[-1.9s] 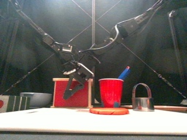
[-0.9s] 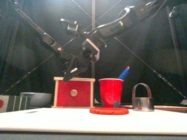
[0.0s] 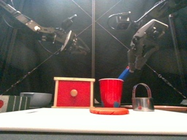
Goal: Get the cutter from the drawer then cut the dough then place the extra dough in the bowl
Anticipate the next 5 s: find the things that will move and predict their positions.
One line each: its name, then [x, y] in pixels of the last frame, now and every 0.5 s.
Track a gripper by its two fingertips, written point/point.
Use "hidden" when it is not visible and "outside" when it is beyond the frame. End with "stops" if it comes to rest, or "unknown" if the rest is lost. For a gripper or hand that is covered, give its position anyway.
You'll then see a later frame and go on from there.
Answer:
metal cutter with handle: [143, 99] [143, 99] [134, 93] [117, 87] [109, 92] [109, 93] [108, 94] stops
robot's left gripper: [83, 49]/[87, 46] [76, 47]/[80, 40] [72, 51]/[75, 43] [73, 56]/[76, 48] [72, 58]/[74, 49] [72, 59]/[74, 51] [72, 59]/[74, 51] [74, 57]/[76, 48] [89, 66]/[91, 58] [90, 76]/[91, 71] [91, 77]/[93, 72]
robot's right gripper: [138, 64]/[130, 69] [145, 81]/[135, 83] [136, 79]/[134, 80] [114, 69]/[113, 71] [110, 72]/[109, 74] [110, 73]/[109, 74] [109, 76]/[105, 79] [109, 50]/[104, 59] [128, 51]/[119, 59] [116, 67]/[110, 73] [117, 58]/[110, 66]

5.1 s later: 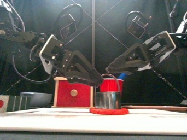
metal cutter with handle: [108, 94] [108, 94] [108, 94] [108, 95] [109, 95] [110, 97] [110, 98] [109, 97] [108, 95] [107, 94] [111, 96]
robot's left gripper: [91, 77]/[93, 72] [92, 78]/[93, 74] [92, 82]/[93, 79] [94, 83]/[95, 81] [93, 89]/[93, 88] [89, 105]/[89, 105] [88, 109]/[88, 109] [81, 116]/[81, 117] [83, 109]/[82, 109] [93, 92]/[93, 91] [94, 85]/[95, 82]
robot's right gripper: [119, 56]/[111, 65] [118, 75]/[111, 81] [117, 75]/[111, 81] [116, 79]/[110, 84] [117, 84]/[115, 85] [118, 92]/[116, 93] [118, 95]/[116, 96] [116, 89]/[114, 90] [114, 85]/[112, 86] [112, 80]/[109, 83] [115, 75]/[109, 81]

